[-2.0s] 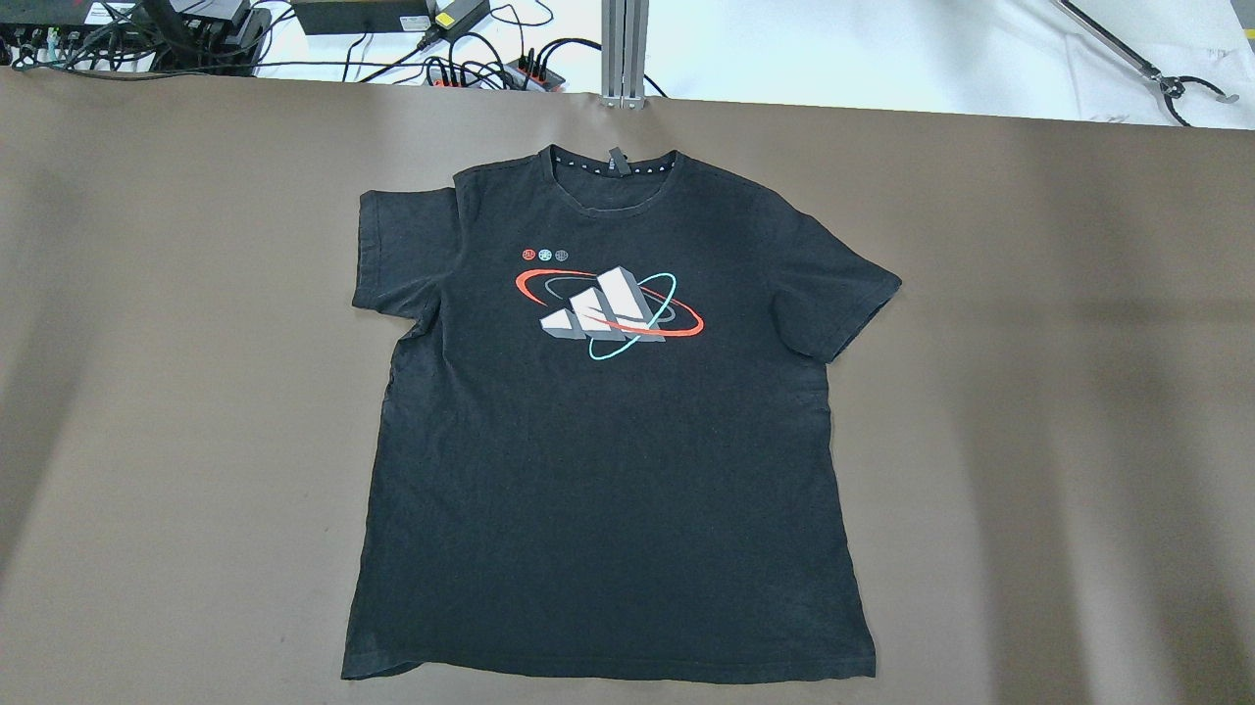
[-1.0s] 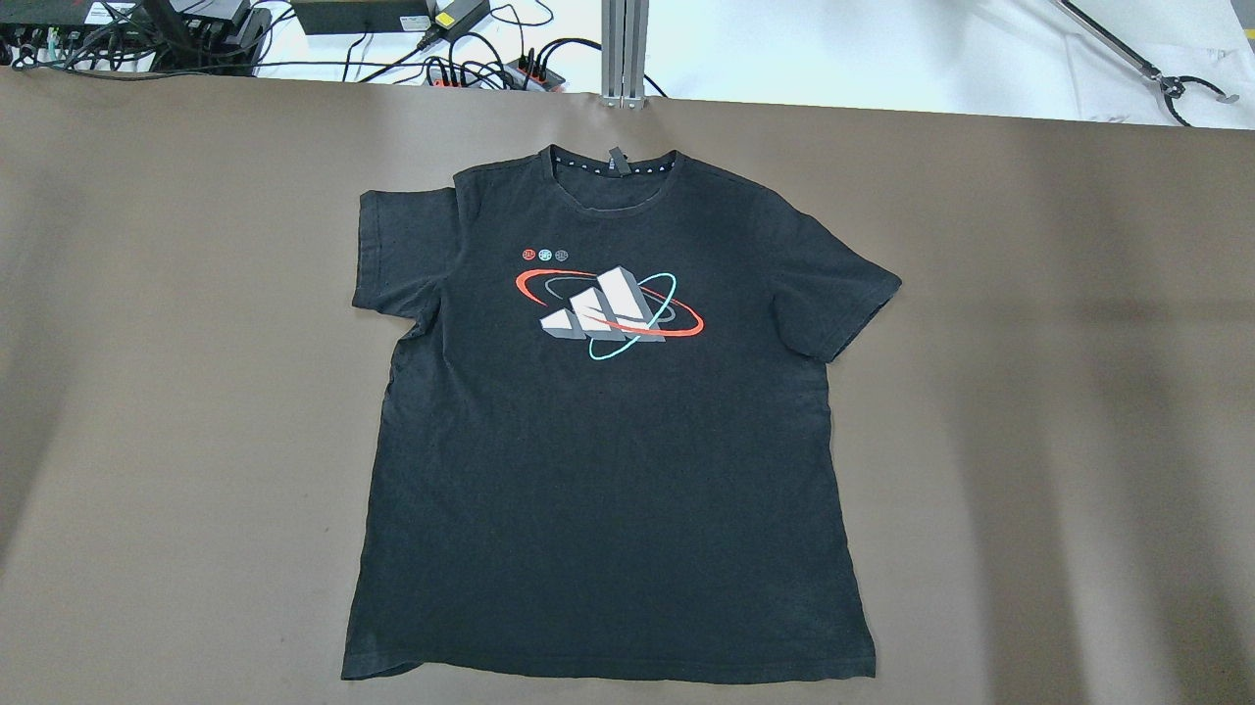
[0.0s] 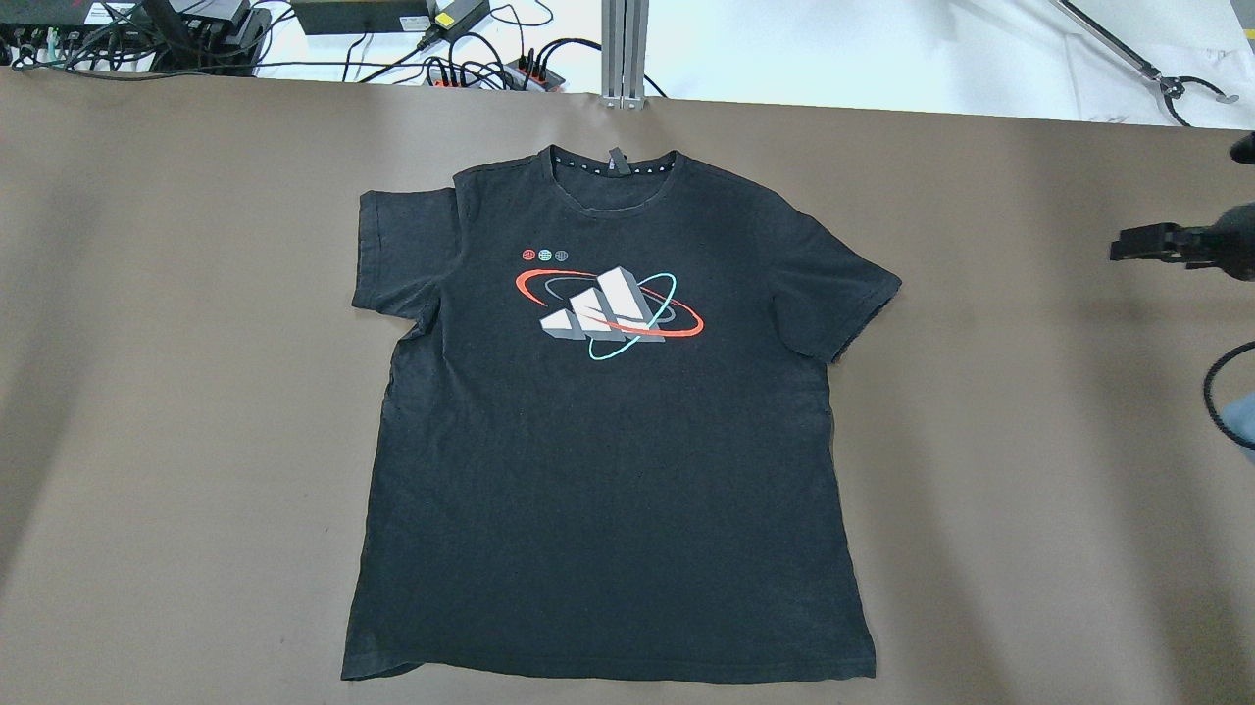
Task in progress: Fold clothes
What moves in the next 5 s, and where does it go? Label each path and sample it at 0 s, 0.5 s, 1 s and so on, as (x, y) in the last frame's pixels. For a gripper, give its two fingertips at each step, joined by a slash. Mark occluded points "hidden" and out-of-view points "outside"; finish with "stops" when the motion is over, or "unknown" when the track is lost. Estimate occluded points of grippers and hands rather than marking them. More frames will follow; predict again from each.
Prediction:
robot's right gripper: (1114, 256)/(1185, 264) (945, 261)/(1000, 277) (914, 270)/(960, 283) (886, 265)/(929, 276) (877, 272)/(918, 282) (877, 284)/(911, 292) (883, 279)/(883, 279) (816, 261)/(816, 261) (745, 270)/(745, 271) (720, 267)/(721, 267) (710, 270)/(723, 274)

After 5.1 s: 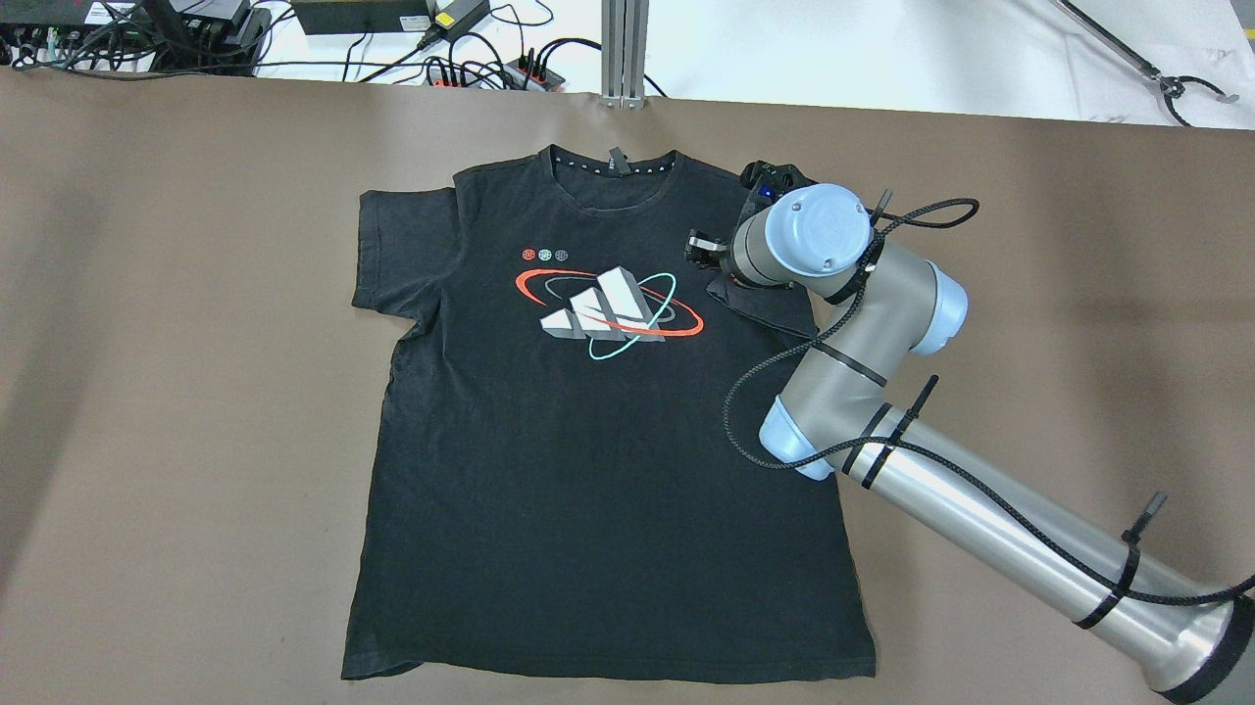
robot's right gripper: (704, 269)/(733, 279) (729, 295)/(787, 316) (732, 339)/(790, 357) (738, 341)/(799, 360) (747, 331)/(809, 349) (742, 310)/(803, 327) (745, 310)/(805, 327) (745, 316)/(804, 334) (747, 324)/(806, 342) (748, 329)/(806, 346) (742, 339)/(801, 355)

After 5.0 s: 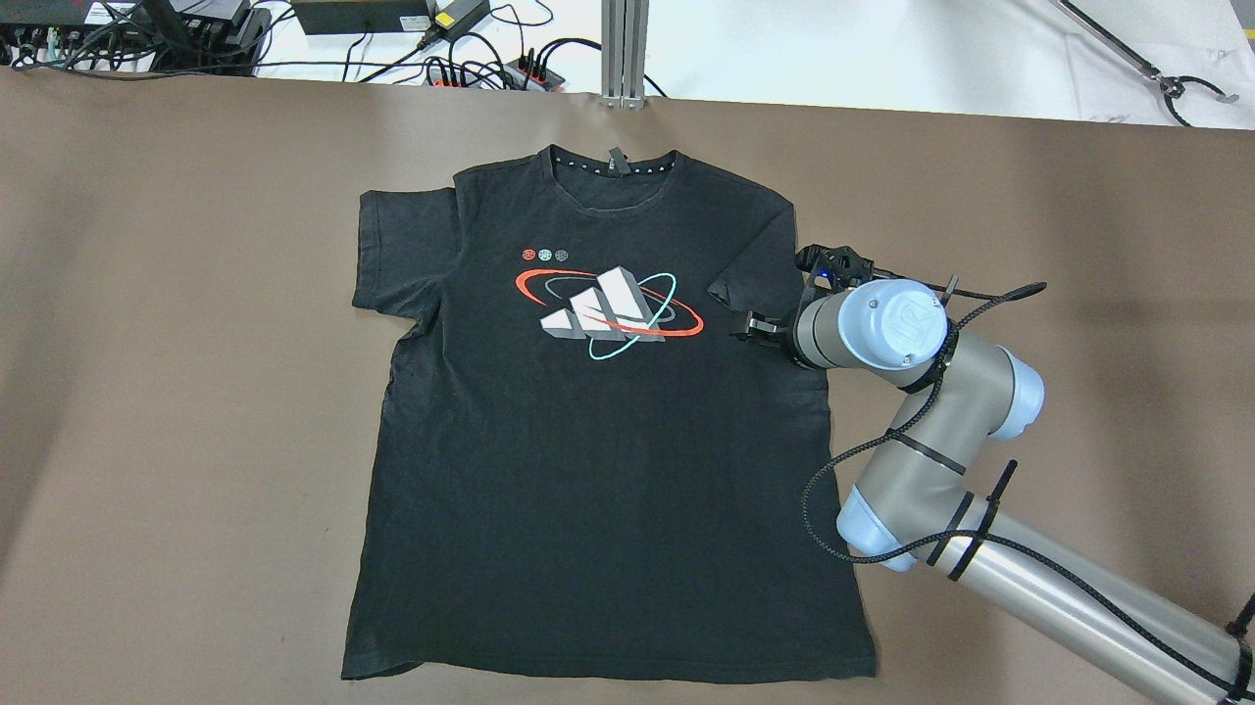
metal reacher tool: (1149, 70) (1122, 68) (1094, 65) (1079, 65) stops
robot's left gripper: outside outside outside (70, 165)/(130, 183) (239, 179)/(281, 194) (336, 183)/(356, 191) (355, 182)/(373, 189) (357, 189)/(375, 197) (359, 196)/(374, 202) (373, 195)/(374, 196) (334, 223)/(334, 224)
robot's right gripper: (742, 339)/(801, 355) (739, 351)/(798, 369) (738, 374)/(798, 394) (741, 371)/(805, 392) stops

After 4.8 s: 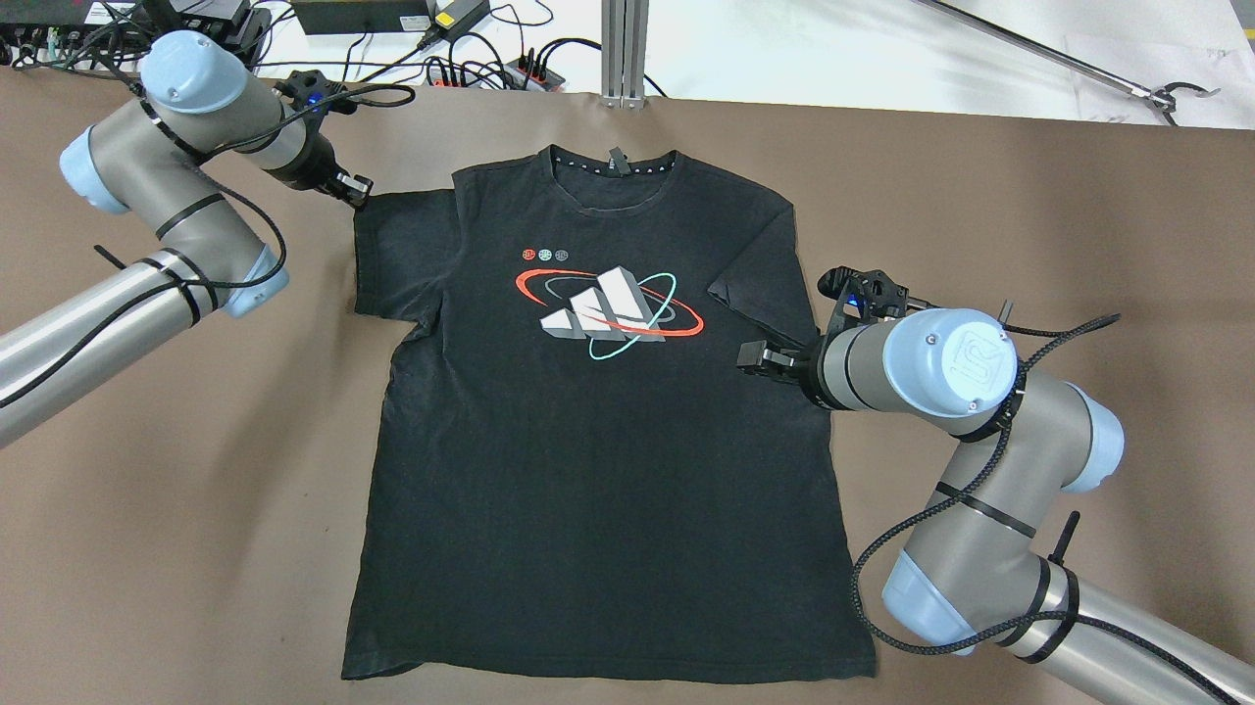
robot's left gripper: (360, 205)/(360, 206) (314, 242)/(314, 242) (336, 240)/(337, 240) (449, 234)/(450, 234) (514, 239)/(515, 239) (518, 237)/(519, 237) (490, 245)/(522, 244) (391, 328)/(451, 320) (300, 387)/(362, 379) stops
robot's right gripper: (749, 371)/(814, 392) (751, 369)/(815, 390) (753, 370)/(817, 391) (755, 371)/(819, 392) (757, 371)/(821, 391) (758, 372)/(822, 393) (756, 372)/(820, 394) (764, 380)/(824, 413) (803, 525)/(859, 563) (828, 627)/(870, 651) (845, 656)/(885, 677)

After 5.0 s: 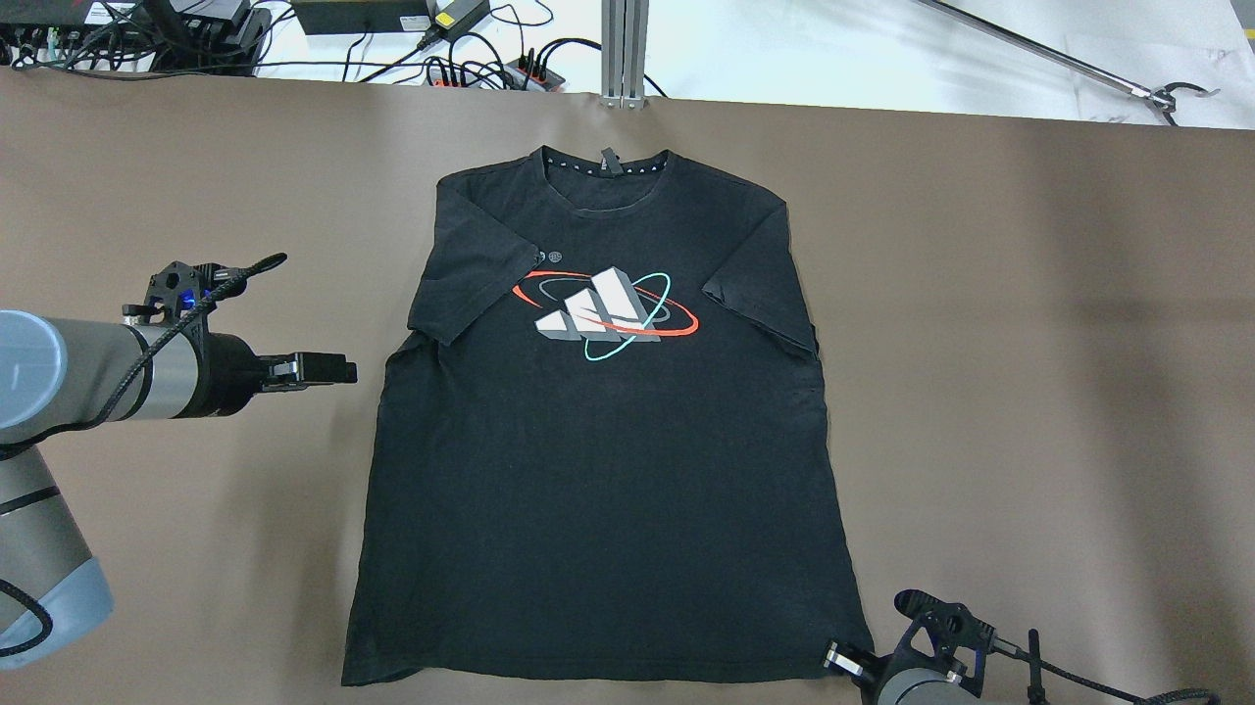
robot's left gripper: (291, 382)/(354, 374) (296, 379)/(358, 372) (307, 385)/(370, 379) (314, 388)/(377, 383) (313, 385)/(376, 380) (317, 387)/(380, 381) (320, 390)/(383, 384) (325, 387)/(388, 382) (332, 384)/(394, 379) stops
robot's right gripper: (845, 656)/(886, 677) (832, 654)/(868, 673) (840, 650)/(875, 665) (850, 651)/(883, 665) (861, 657)/(864, 659) (858, 658)/(859, 658) (861, 659)/(865, 661) (850, 654)/(884, 667) stops

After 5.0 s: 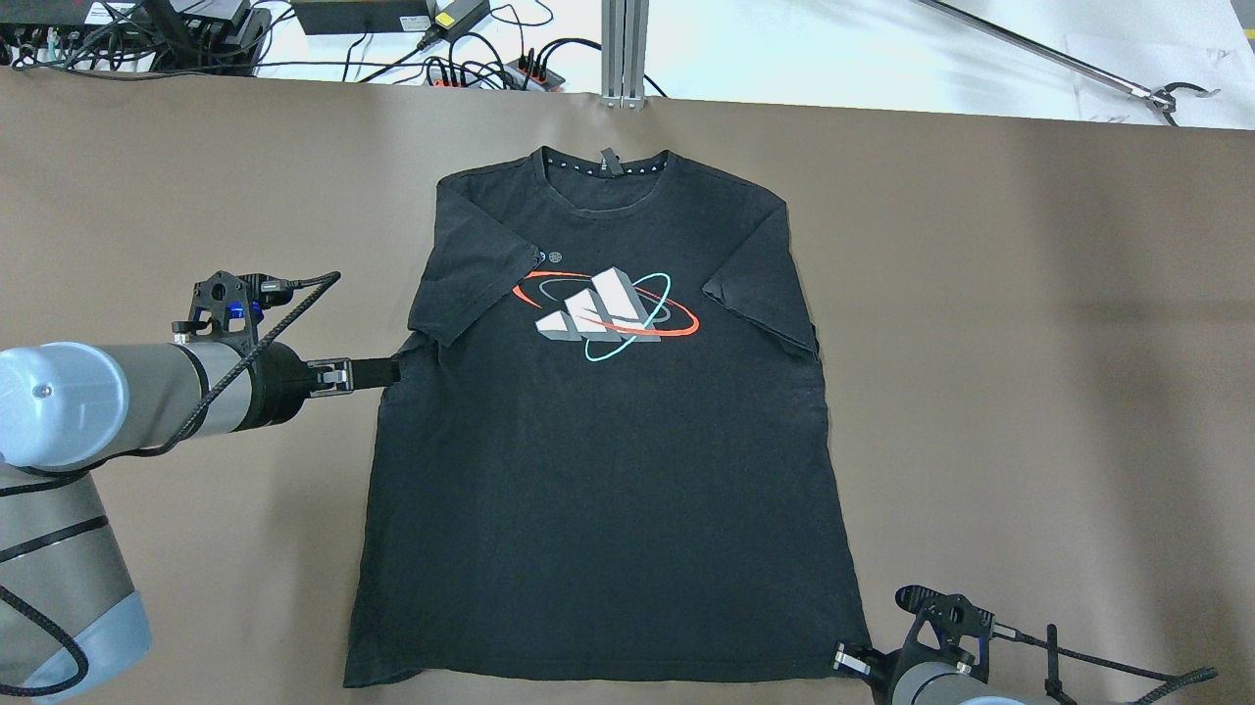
black printed T-shirt: (610, 425) (613, 433) (617, 441) stops
robot's left gripper: (333, 377)/(397, 372) (334, 377)/(398, 372) (327, 404)/(390, 388) (308, 522)/(372, 497) (321, 599)/(386, 578) (294, 623)/(349, 603) (316, 665)/(364, 646) (336, 688)/(377, 673) (344, 703)/(373, 692) (349, 695)/(352, 694) (334, 696)/(335, 696)
robot's right gripper: (857, 658)/(876, 666) (857, 663)/(858, 663) (876, 681)/(878, 681) (885, 703)/(887, 703) (882, 703)/(884, 703) (865, 700)/(866, 700) (873, 688)/(874, 688) stops

